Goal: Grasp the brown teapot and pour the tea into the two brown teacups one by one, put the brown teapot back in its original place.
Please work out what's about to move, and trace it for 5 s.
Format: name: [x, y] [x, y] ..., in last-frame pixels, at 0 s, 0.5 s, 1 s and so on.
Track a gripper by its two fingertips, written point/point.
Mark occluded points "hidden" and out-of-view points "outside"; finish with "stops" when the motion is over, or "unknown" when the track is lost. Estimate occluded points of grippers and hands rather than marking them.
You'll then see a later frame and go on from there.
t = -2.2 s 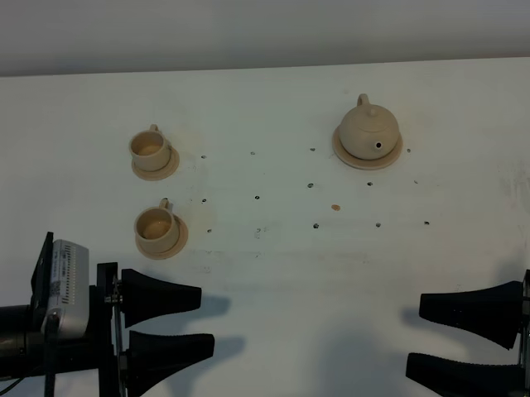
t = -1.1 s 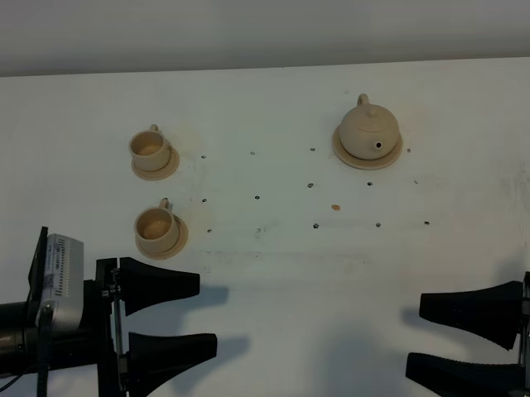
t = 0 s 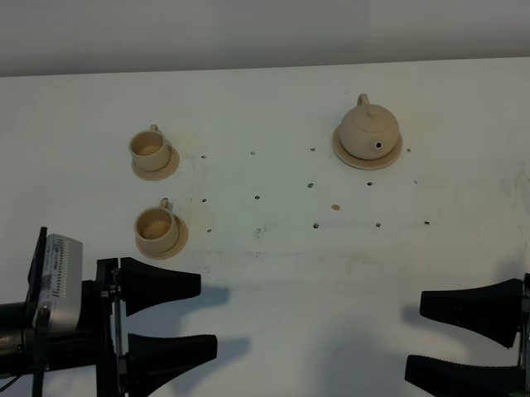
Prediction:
left gripper: [200, 285]/[217, 347] [204, 279]/[216, 336] [197, 270]/[204, 310] [68, 215]/[86, 238] outside outside outside outside outside outside outside
right gripper: [421, 303]/[406, 368] [421, 304]/[406, 367] [421, 304]/[406, 366] [421, 298]/[407, 358] [443, 242]/[422, 293] [472, 183]/[442, 226] [506, 148]/[470, 189] [525, 123]/[493, 155] [507, 117]/[469, 141] [507, 70]/[464, 89] [468, 50]/[436, 67]

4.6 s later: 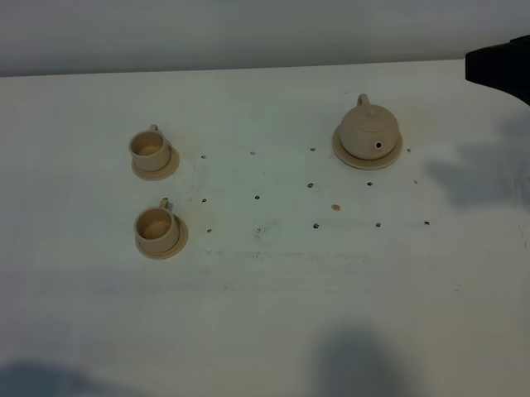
right gripper: [510, 50]/[466, 67] [452, 50]/[425, 67] [394, 50]/[383, 67] [359, 38]/[346, 53] [352, 15]/[318, 24] [357, 46]/[327, 44] [348, 75]/[320, 70] [346, 84]/[318, 82] [346, 91]/[319, 91] [354, 93]/[326, 96] [360, 95]/[330, 98]

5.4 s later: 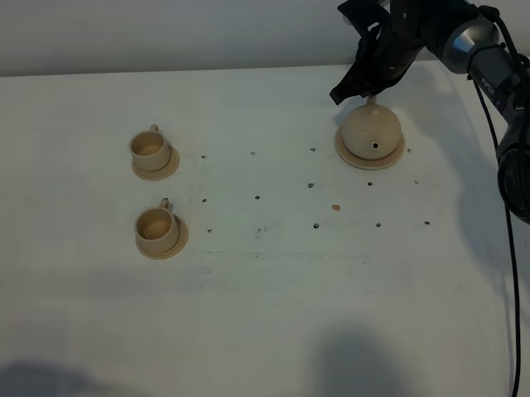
right gripper: [364, 95]/[334, 98] [370, 99]/[337, 101] [369, 92]/[336, 93] [368, 90]/[336, 92] [371, 97]/[339, 101] [382, 99]/[347, 104] [390, 100]/[354, 105] [393, 91]/[354, 96] [394, 94]/[354, 99] [394, 98]/[354, 102] [395, 99]/[355, 103]

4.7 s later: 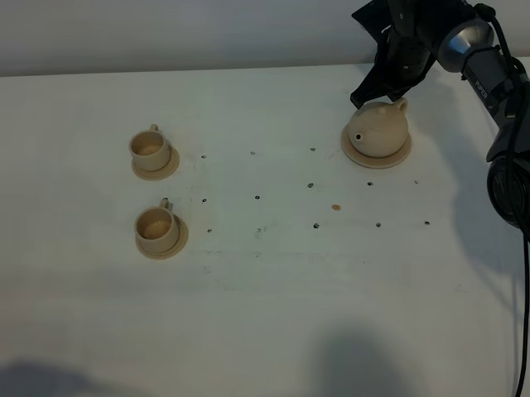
right gripper: [394, 99]/[354, 103] [396, 99]/[355, 102] [400, 100]/[357, 103] [403, 102]/[360, 106] [402, 103]/[359, 106] [407, 105]/[362, 108] [408, 106]/[363, 109] [408, 106]/[364, 110] [404, 94]/[371, 100] [395, 63]/[385, 75] [405, 76]/[407, 89]

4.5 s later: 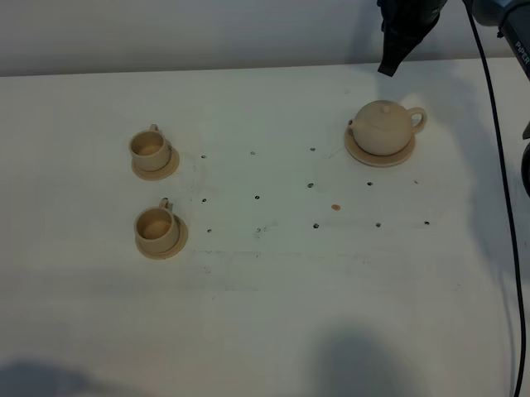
right gripper: [395, 62]/[385, 74] [405, 76]/[408, 90] [416, 90]/[432, 106] [423, 105]/[445, 121] [423, 113]/[443, 128] [419, 110]/[440, 125] [417, 119]/[438, 132] [417, 122]/[437, 137] [417, 123]/[438, 137] [419, 126]/[439, 141] [419, 122]/[439, 141]

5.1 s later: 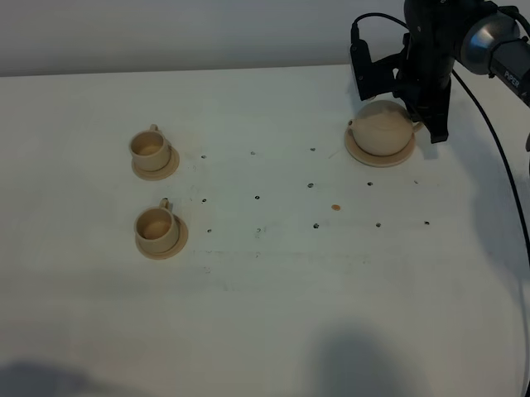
brown teapot: [385, 127] [381, 130] [377, 132] [375, 103] [355, 97] [307, 98] [260, 103] [233, 115] [223, 119] [210, 117] [199, 117]
right gripper: [419, 121]/[439, 141] [416, 125]/[435, 142] [413, 128]/[432, 144] [410, 105]/[424, 122] [386, 104]/[390, 123] [336, 109]/[336, 130] [288, 117]/[286, 141] [261, 131]/[256, 155] [248, 138]/[242, 164] [238, 138]/[234, 167] [229, 141]/[228, 173]

